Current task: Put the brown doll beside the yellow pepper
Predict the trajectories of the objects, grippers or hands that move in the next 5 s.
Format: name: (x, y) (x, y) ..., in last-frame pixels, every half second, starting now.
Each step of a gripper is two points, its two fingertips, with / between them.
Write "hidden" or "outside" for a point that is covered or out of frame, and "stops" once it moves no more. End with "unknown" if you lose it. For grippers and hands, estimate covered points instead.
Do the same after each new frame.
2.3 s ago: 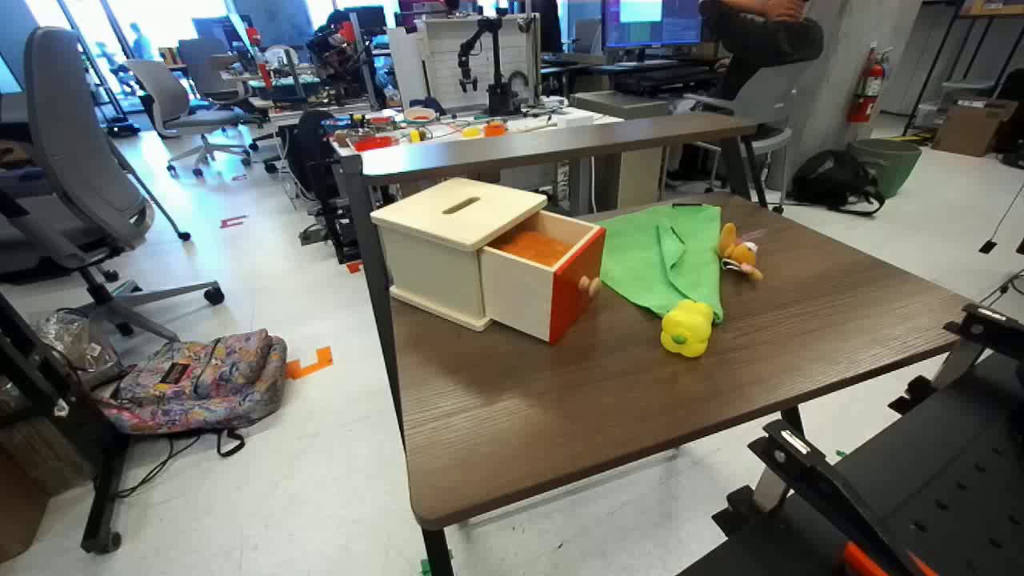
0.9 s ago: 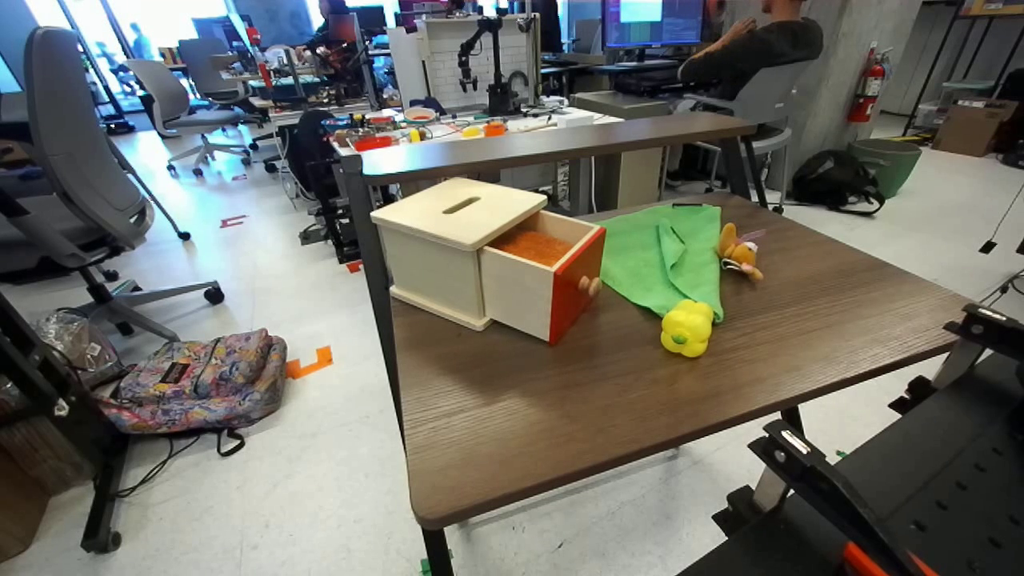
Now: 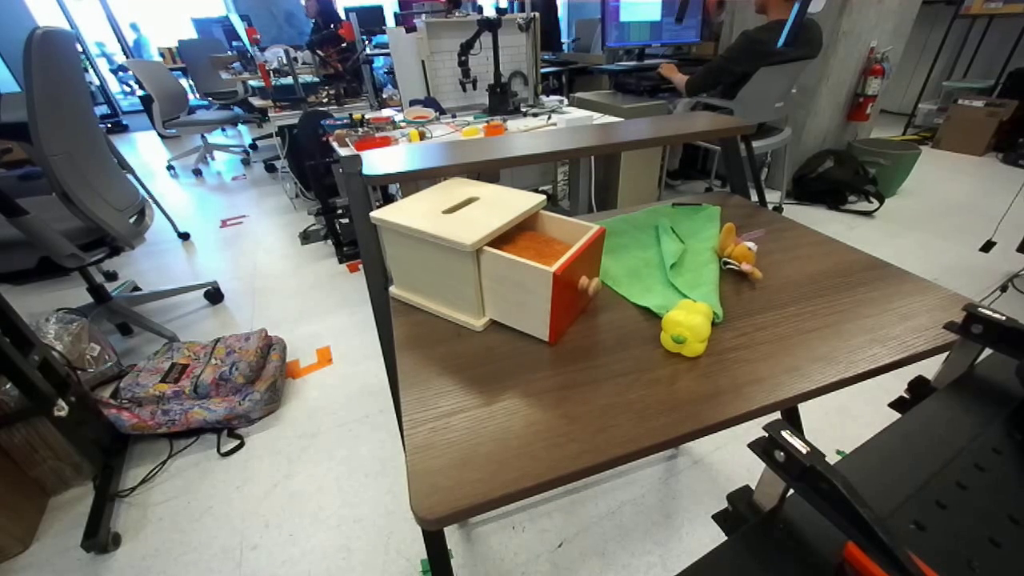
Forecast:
gripper: (782, 46)/(685, 24) (779, 37)/(682, 14) (784, 128)/(697, 118) (786, 200)/(708, 191) (776, 236)/(706, 228) (746, 242)/(716, 238) (722, 226)/(721, 226) (743, 229)/(713, 222) (774, 230)/(704, 215) (768, 235)/(709, 223) (747, 243)/(730, 240)

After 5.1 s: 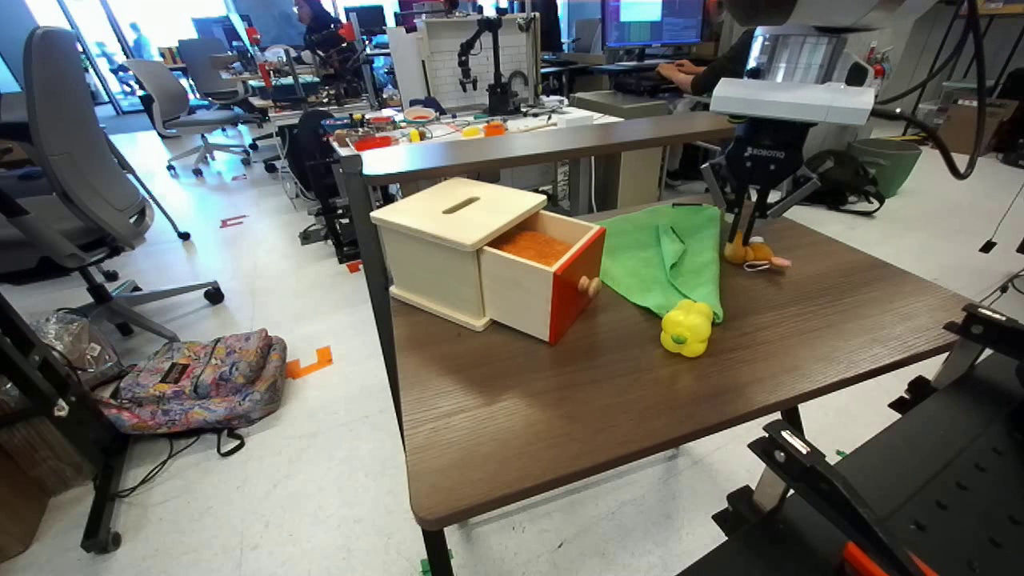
brown plush doll: (750, 253) (749, 253) (779, 235) (780, 216) (733, 223) (681, 252) (635, 298) (620, 330) (618, 347) (621, 354) (622, 355)
gripper: (744, 244)/(732, 241) (737, 244)/(732, 243) (767, 225)/(762, 224) (780, 199)/(773, 199) (716, 210)/(709, 210) (667, 234)/(660, 235) (624, 291)/(617, 293) (605, 330)/(599, 332) (611, 342)/(587, 353) (625, 321)/(555, 354) (643, 273)/(549, 313)

